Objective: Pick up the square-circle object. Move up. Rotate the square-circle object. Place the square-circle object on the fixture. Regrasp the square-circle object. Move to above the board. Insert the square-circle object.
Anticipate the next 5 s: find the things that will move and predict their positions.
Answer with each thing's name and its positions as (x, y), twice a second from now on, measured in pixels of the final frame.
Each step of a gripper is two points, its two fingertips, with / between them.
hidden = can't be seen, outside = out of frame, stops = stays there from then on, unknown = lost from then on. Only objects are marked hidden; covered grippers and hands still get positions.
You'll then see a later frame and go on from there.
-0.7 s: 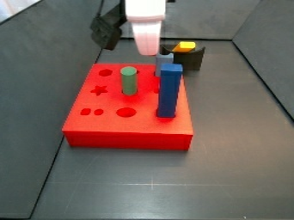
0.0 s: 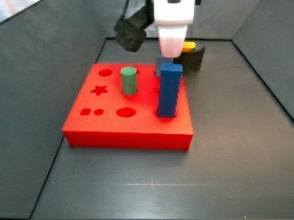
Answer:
yellow two-pronged square-circle peg: (183, 48) (183, 43) (183, 38) (183, 33) (185, 21) (187, 10) (189, 0) hidden (149, 3) (128, 8) (130, 10)
gripper: (171, 55)/(171, 29) (180, 55)/(180, 29) (188, 55)/(187, 29) (189, 37)/(189, 26) (194, 14)/(194, 3) outside outside outside outside outside outside

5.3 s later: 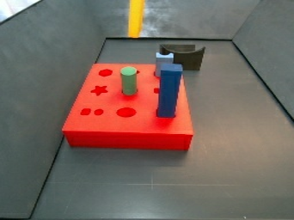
yellow two-pronged square-circle peg: (136, 11) (134, 10) (132, 13) (129, 17) (106, 26) (96, 44) (88, 54) (81, 65) (79, 74) (85, 84) (89, 91)
gripper: outside outside outside outside (121, 1)/outside (104, 34)/(98, 25) (97, 51)/(100, 41) (80, 60)/(86, 48) (77, 65)/(84, 53) (87, 80)/(92, 68) (91, 91)/(96, 79)

